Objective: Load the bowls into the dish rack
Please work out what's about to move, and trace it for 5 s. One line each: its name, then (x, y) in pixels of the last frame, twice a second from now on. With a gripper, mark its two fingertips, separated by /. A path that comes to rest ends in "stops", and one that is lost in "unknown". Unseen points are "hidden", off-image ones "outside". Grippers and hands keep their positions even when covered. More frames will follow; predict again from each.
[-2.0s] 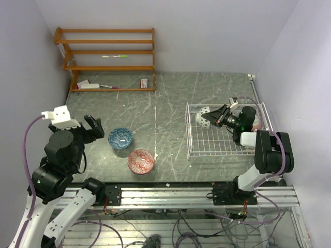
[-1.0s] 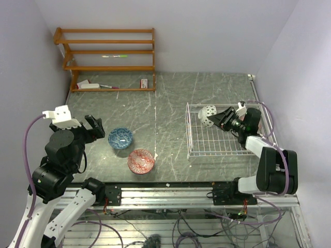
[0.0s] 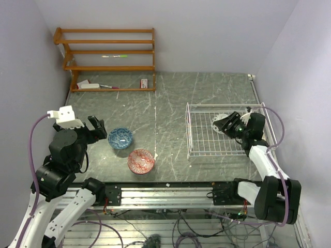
robot's left gripper: (81, 124)/(102, 120) (83, 124)/(103, 120) (84, 124)/(105, 121) (84, 125)/(105, 122) (85, 125)/(106, 121) (85, 125)/(106, 121) (85, 125)/(106, 121) (79, 123)/(100, 118) (46, 131)/(67, 121) (44, 135)/(66, 126) (42, 138)/(63, 128)
robot's right gripper: (215, 122)/(219, 127) (219, 118)/(226, 122) (216, 121)/(223, 125) (226, 118)/(234, 124) (210, 115)/(219, 118) (218, 114)/(227, 118) (211, 112)/(221, 115) (152, 134)/(164, 127) (122, 145)/(131, 135) (113, 156)/(118, 146) (116, 150)/(117, 148)

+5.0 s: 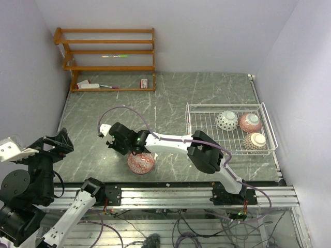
dotted white bowl with blue floral interior: hidden hidden (133, 128) (170, 108) (200, 111) (203, 122) (204, 125) (204, 126) (208, 128) (211, 130) (213, 132)
robot's left gripper: (42, 138)/(63, 128) (42, 139)/(64, 129) (42, 139)/(64, 129) (49, 133)/(70, 124) (54, 128)/(76, 120) (56, 128)/(78, 120) (58, 128)/(80, 120) (59, 128)/(80, 120) (59, 128)/(81, 120) (61, 128)/(83, 120) (63, 127)/(85, 120)
robot's right gripper: (117, 150)/(117, 149) (118, 151)/(120, 148) (122, 147)/(122, 146) (164, 108)/(165, 107) (204, 105)/(204, 105) (203, 115)/(203, 115) (203, 118)/(204, 119) (203, 118)/(204, 119) (209, 117)/(210, 119) (213, 118)/(216, 122) (215, 119)/(220, 123)

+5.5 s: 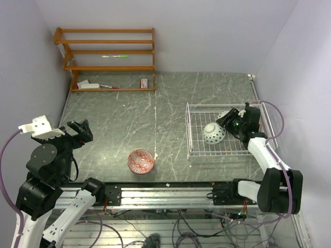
dotted white bowl with blue floral interior: (214, 133) (217, 139) (217, 139) (217, 139) (217, 139) (219, 139) (228, 140) (231, 141) hidden (231, 141) (231, 141)
robot's left gripper: (64, 127)/(86, 120) (65, 126)/(87, 119) (66, 126)/(87, 119) (70, 127)/(91, 120) (71, 127)/(92, 121) (71, 127)/(92, 121) (71, 127)/(92, 121) (71, 127)/(92, 121) (68, 125)/(90, 118) (55, 130)/(77, 122) (54, 134)/(76, 125)
robot's right gripper: (217, 121)/(223, 126) (215, 125)/(229, 134) (220, 121)/(235, 129) (198, 127)/(218, 128) (192, 133)/(211, 133) (196, 133)/(215, 134) (211, 131)/(230, 135) (208, 126)/(226, 130) (168, 132)/(184, 125) (132, 168)/(143, 156) (129, 173)/(134, 166)

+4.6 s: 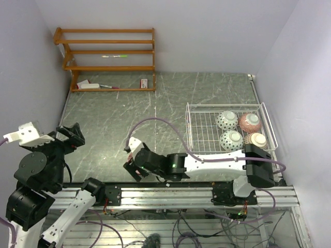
pale patterned bowl with red interior: (141, 161) (141, 161) (141, 161) (142, 155) (143, 149) (154, 133) (183, 110) (200, 115) (201, 120) stops
robot's left gripper: (55, 131)/(77, 123) (54, 134)/(76, 125) (55, 134)/(77, 126) (55, 135)/(76, 126) (55, 135)/(76, 126) (54, 135)/(76, 126) (55, 134)/(77, 126) (56, 133)/(78, 125) (58, 131)/(80, 123) (60, 128)/(81, 120) (61, 127)/(83, 119)
robot's right gripper: (130, 171)/(140, 159) (129, 173)/(134, 166) (129, 173)/(133, 167) (131, 170)/(132, 169) (131, 164)/(132, 163) (144, 139)/(145, 138) (184, 110)/(185, 110) (205, 111)/(205, 111) (206, 114)/(206, 114) stops

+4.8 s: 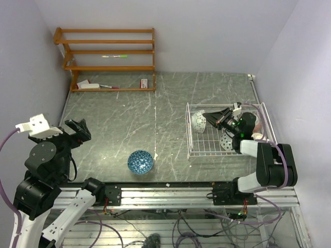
pale patterned bowl with red interior: (199, 121) (202, 120) (205, 119) (207, 121) (208, 123) (208, 125) (209, 130) (209, 132) (209, 132) (208, 129) (205, 125)
robot's left gripper: (61, 127)/(83, 119) (63, 127)/(85, 119) (63, 127)/(85, 119) (65, 127)/(87, 119) (67, 126)/(88, 119) (67, 126)/(89, 119) (69, 127)/(91, 120) stops
robot's right gripper: (204, 114)/(204, 115) (210, 111)/(211, 113) (214, 113)/(216, 115) (215, 116)/(218, 119) (216, 117)/(220, 122) (215, 120)/(221, 125) (211, 114)/(225, 120) (202, 125)/(220, 127) (206, 127)/(219, 128) (207, 124)/(216, 125) (203, 119)/(210, 119)

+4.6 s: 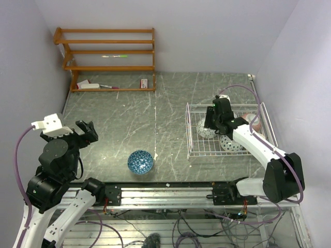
pale patterned bowl with red interior: (208, 128) (204, 124) (200, 121) stops
red-and-white bowl with blue geometric interior: (140, 162) (140, 162) (140, 162) (140, 162) (140, 162) (140, 162) hidden (140, 162) hidden (175, 119) (203, 117)
robot's left gripper: (70, 128)/(91, 122) (69, 128)/(91, 122) (69, 128)/(90, 122) (69, 128)/(90, 122) (58, 127)/(80, 119) (45, 139)/(67, 129) (47, 140)/(69, 131) (49, 140)/(71, 131) (49, 140)/(71, 131) (52, 137)/(74, 128) (56, 134)/(78, 126)
robot's right gripper: (206, 123)/(214, 124) (202, 118)/(209, 119) (196, 117)/(208, 118) (196, 111)/(211, 113) (148, 145)/(161, 134) (133, 177)/(138, 164) (132, 177)/(136, 170) (135, 174)/(136, 172) (137, 163)/(137, 161) (175, 119)/(176, 119) (200, 118)/(201, 118)

